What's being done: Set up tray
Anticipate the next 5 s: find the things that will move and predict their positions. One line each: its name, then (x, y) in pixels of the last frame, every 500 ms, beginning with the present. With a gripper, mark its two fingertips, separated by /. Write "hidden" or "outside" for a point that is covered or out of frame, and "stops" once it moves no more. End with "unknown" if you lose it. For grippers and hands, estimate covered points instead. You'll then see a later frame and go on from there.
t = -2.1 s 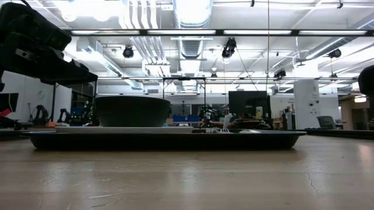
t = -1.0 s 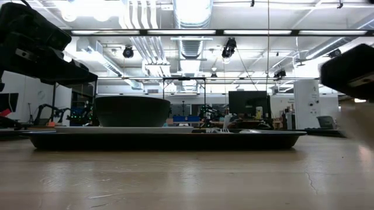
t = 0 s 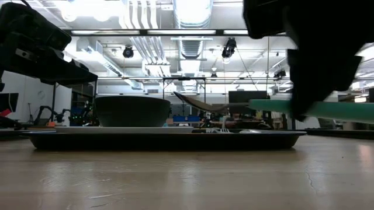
utensil with teal handle: (286, 108) (265, 104) (244, 102) (226, 109) (220, 119) (220, 129) stops
robot's right gripper: (295, 115)/(295, 118) (257, 115)/(262, 118) (233, 103)/(238, 105) (223, 113)/(228, 114) (215, 124)/(220, 125) (217, 131)/(221, 131) (219, 132)/(224, 133) (219, 133)/(228, 135) (212, 132)/(221, 134) (215, 133)/(222, 134) (214, 130)/(221, 131)

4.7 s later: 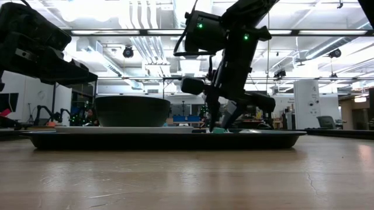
robot's right gripper: (213, 131)/(220, 132) (215, 130)/(222, 131) (217, 131)/(223, 132) (203, 119)/(210, 120) (199, 114)/(203, 115) (185, 87)/(189, 86) (163, 77)/(164, 77) (177, 101)/(178, 101) (211, 83)/(211, 84) (247, 57)/(245, 58) (268, 51)/(266, 53)

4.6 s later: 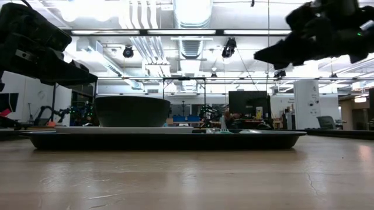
robot's right gripper: (253, 57)/(251, 58) (270, 52)/(268, 53) (281, 43)/(279, 45) (287, 42)/(286, 44) (287, 53)/(286, 55) (288, 59)/(286, 60) stops

